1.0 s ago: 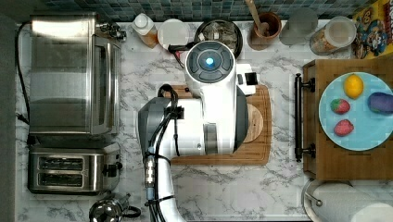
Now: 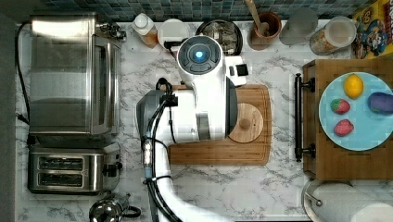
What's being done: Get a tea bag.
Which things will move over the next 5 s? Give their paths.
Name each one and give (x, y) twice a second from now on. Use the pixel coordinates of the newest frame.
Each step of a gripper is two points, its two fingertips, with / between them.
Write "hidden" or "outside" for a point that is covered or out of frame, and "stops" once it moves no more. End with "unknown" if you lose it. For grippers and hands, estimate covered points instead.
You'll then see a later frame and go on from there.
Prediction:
gripper: (213, 94)/(208, 91) (214, 76)/(209, 73) (224, 62)/(209, 53) (228, 45)/(202, 28) (229, 42)/(206, 26) (228, 41)/(206, 27) (219, 40)/(213, 36) (213, 30)/(209, 27) (213, 36)/(208, 32) (218, 57)/(212, 54) (217, 81)/(211, 77)

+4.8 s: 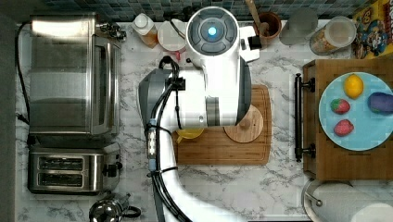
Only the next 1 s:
gripper: (218, 70)/(213, 67) (214, 92)/(209, 89) (213, 94)/(208, 92)

